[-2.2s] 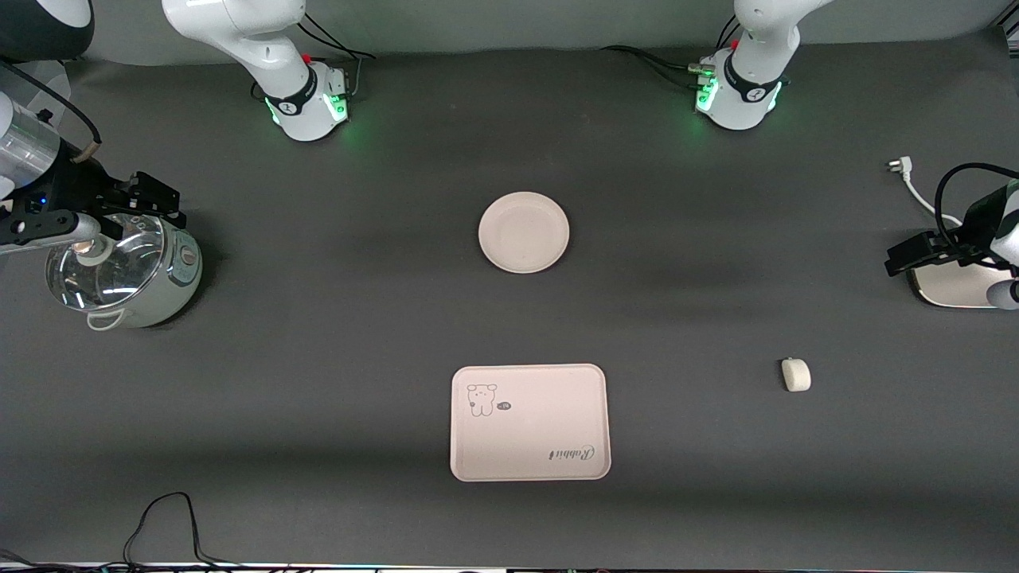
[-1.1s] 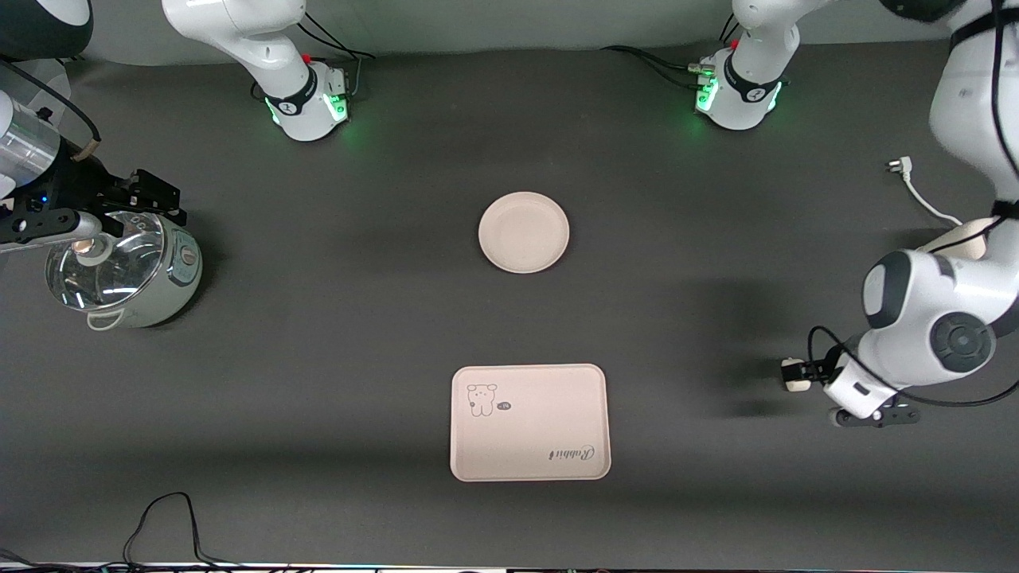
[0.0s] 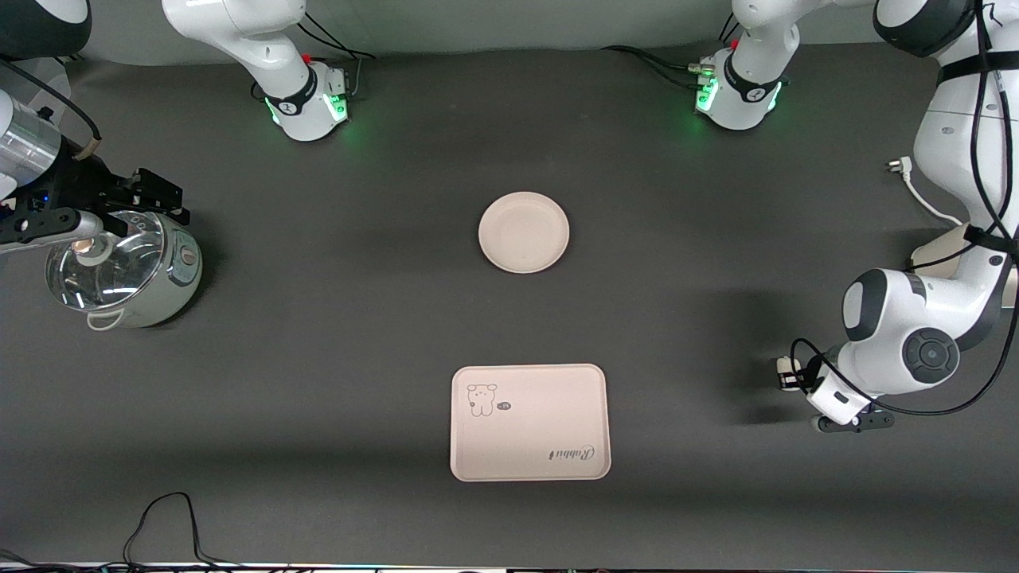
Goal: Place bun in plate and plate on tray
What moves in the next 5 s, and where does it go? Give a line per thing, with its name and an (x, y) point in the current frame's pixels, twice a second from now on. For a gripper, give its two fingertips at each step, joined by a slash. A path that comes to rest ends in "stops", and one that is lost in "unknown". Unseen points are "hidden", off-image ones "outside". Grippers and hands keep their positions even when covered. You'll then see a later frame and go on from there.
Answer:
white bun: (790, 372) (755, 339) hidden hidden hidden hidden hidden (514, 248) stops
robot's left gripper: (789, 382)/(793, 381) (719, 329)/(722, 329) (530, 242)/(534, 241) (505, 243)/(510, 242) (505, 252)/(524, 249) (497, 253)/(537, 246) (519, 288)/(565, 277) (592, 330)/(645, 319) (744, 324)/(807, 331) (840, 273)/(908, 281) (852, 252)/(920, 258)
robot's right gripper: (129, 231)/(186, 220) (129, 231)/(186, 220) (163, 234)/(213, 222) (236, 264)/(274, 256) (302, 262)/(327, 256) (335, 265)/(356, 256) (383, 258)/(408, 249) (413, 247)/(439, 237) (427, 239)/(456, 227) (440, 237)/(470, 227) (467, 229)/(499, 222)

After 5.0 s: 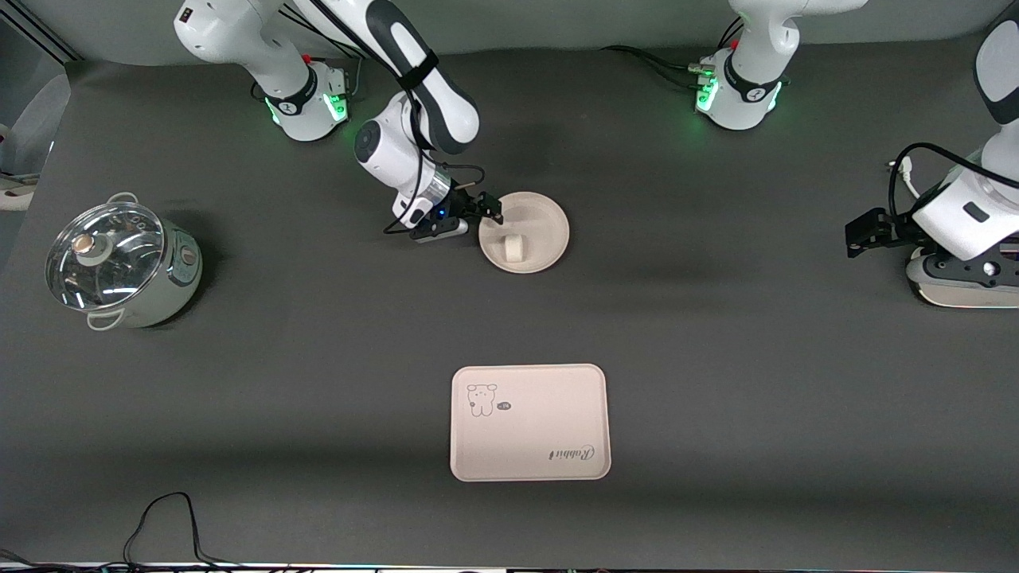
white bun: (514, 248) (514, 248) (516, 248) (518, 250) (519, 261) (515, 290) (508, 334) (510, 386) (518, 411) (513, 423) (509, 428)
round cream plate: (524, 232) (524, 232) (525, 232) (528, 234) (528, 244) (525, 270) (519, 313) (520, 366) (529, 392) (525, 405) (522, 411)
robot's right gripper: (467, 229)/(499, 221) (474, 235)/(497, 230) (483, 235)/(490, 234) (487, 235)/(488, 235) (487, 243)/(489, 243) (483, 268)/(484, 268) (464, 326)/(466, 325) (467, 379)/(469, 379) (486, 388)/(487, 389) (476, 406)/(477, 406) (473, 407)/(483, 408)

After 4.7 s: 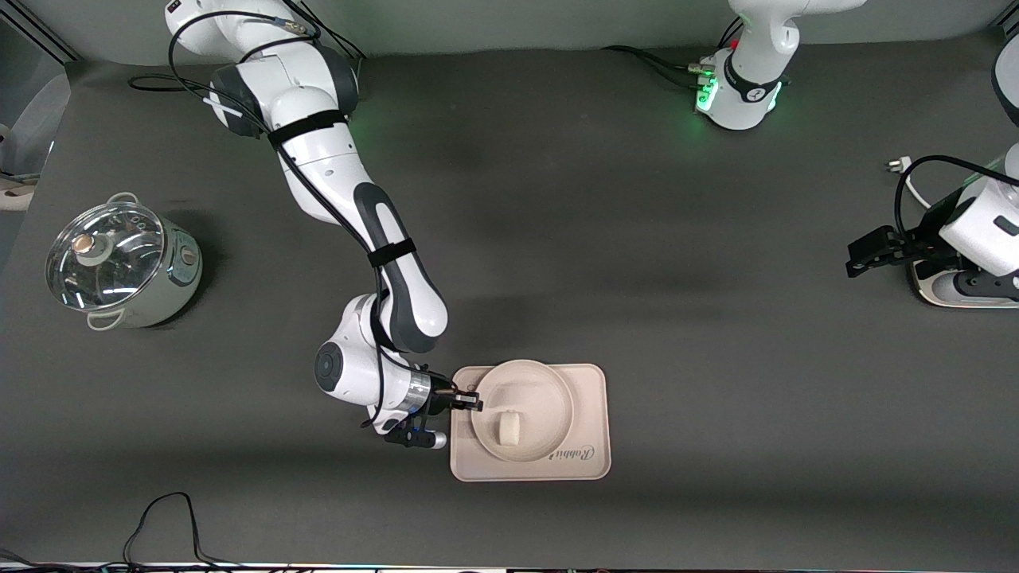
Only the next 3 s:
robot's left gripper: (851, 271)/(916, 273) (851, 271)/(916, 273) (851, 272)/(916, 274) (847, 272)/(917, 276) (890, 276)/(958, 274) (898, 278)/(961, 274) (905, 267)/(973, 263)
robot's right gripper: (477, 406)/(479, 407) (468, 407)/(488, 410) (443, 399)/(479, 401) (393, 371)/(435, 361) (302, 329)/(346, 313) (200, 302)/(251, 285) (128, 287)/(186, 271)

